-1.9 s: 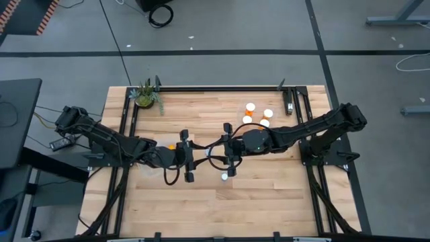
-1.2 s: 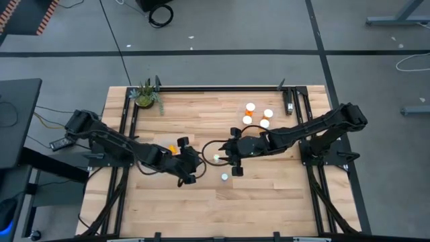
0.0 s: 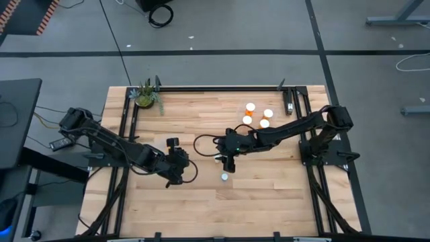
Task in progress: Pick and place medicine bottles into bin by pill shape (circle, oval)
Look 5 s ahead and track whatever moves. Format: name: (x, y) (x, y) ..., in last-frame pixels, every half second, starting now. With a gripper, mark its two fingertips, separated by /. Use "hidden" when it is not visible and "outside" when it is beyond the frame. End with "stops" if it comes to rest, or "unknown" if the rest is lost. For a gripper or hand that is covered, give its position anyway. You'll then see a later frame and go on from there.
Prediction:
robot's left gripper: (188, 155)/(189, 163) (184, 154)/(185, 162) (165, 146)/(169, 152) (170, 145)/(168, 152) (174, 145)/(171, 151) (173, 146)/(169, 153) (172, 149)/(170, 152) (166, 147)/(164, 151) (164, 144)/(163, 148) (194, 142)/(193, 147) (216, 141)/(216, 146)
robot's right gripper: (216, 159)/(217, 149) (213, 158)/(214, 148) (218, 159)/(219, 149) (227, 161)/(228, 151) (231, 160)/(232, 148) (231, 160)/(232, 149) (231, 160)/(232, 149) (231, 160)/(232, 149) (231, 160)/(232, 148) (228, 156)/(229, 145) (225, 152)/(225, 140)

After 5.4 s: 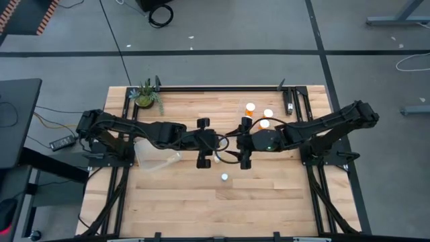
orange medicine bottle with white cap: (222, 143) (228, 144) (234, 145) (239, 144) (239, 144) (239, 142) (239, 139) (239, 139) (237, 140) (228, 144) (221, 147)
robot's left gripper: (219, 140)/(219, 146) (229, 140)/(229, 146) (235, 145)/(234, 151) (238, 141)/(238, 147) (238, 141)/(238, 147) (238, 138)/(238, 144) (238, 137)/(238, 143) (238, 136)/(238, 143) (233, 136)/(233, 147) (221, 142)/(220, 154) (192, 152)/(192, 160)
robot's right gripper: (225, 151)/(226, 136) (236, 155)/(238, 139) (241, 156)/(242, 141) (241, 157)/(241, 141) (238, 149)/(239, 134) (238, 149)/(237, 136) (237, 144)/(237, 135) (237, 142)/(237, 137) (237, 143)/(237, 137) (228, 147)/(228, 142) (218, 150)/(218, 145)

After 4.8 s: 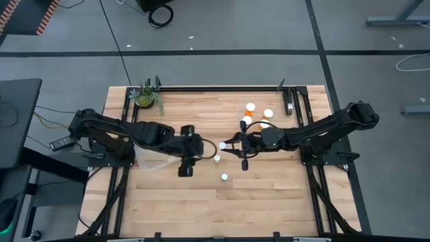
orange medicine bottle with white cap: (222, 147) (218, 149) (213, 151) (208, 153) (208, 153) (208, 153) (208, 153) (208, 153) (208, 153) hidden hidden
robot's left gripper: (201, 150)/(201, 159) (193, 156)/(193, 163) (200, 148)/(200, 160) (206, 149)/(205, 160) (209, 147)/(208, 158) (209, 149)/(208, 157) (209, 150)/(208, 157) (208, 150)/(208, 157) (208, 150)/(208, 157) (205, 150)/(205, 157) (191, 154)/(191, 160)
robot's right gripper: (221, 149)/(221, 144) (211, 155)/(211, 150) (207, 154)/(206, 149) (207, 156)/(206, 151) (207, 156)/(207, 151) (207, 155)/(207, 150) (207, 155)/(207, 150) (207, 156)/(207, 150) (207, 157)/(207, 149) (213, 156)/(212, 148) (228, 154)/(228, 146)

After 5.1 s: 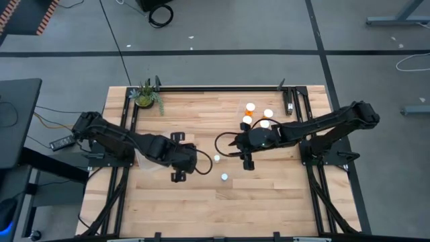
robot's left gripper: (187, 154)/(187, 160) (174, 150)/(175, 156) (165, 142)/(166, 148) (158, 142)/(161, 147) (159, 143)/(162, 147) (168, 140)/(171, 144) (167, 137)/(171, 141) (164, 136)/(168, 140) (165, 139)/(168, 143) stops

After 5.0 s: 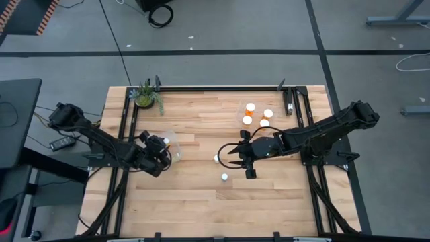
robot's left gripper: (165, 139)/(170, 146) (163, 137)/(169, 145) (165, 151)/(168, 159) (167, 151)/(169, 158) (168, 154)/(168, 160) (168, 155)/(168, 161) (169, 154)/(170, 159) (167, 155)/(167, 158) (168, 155)/(169, 159) (173, 153)/(175, 157) (176, 152)/(178, 157)

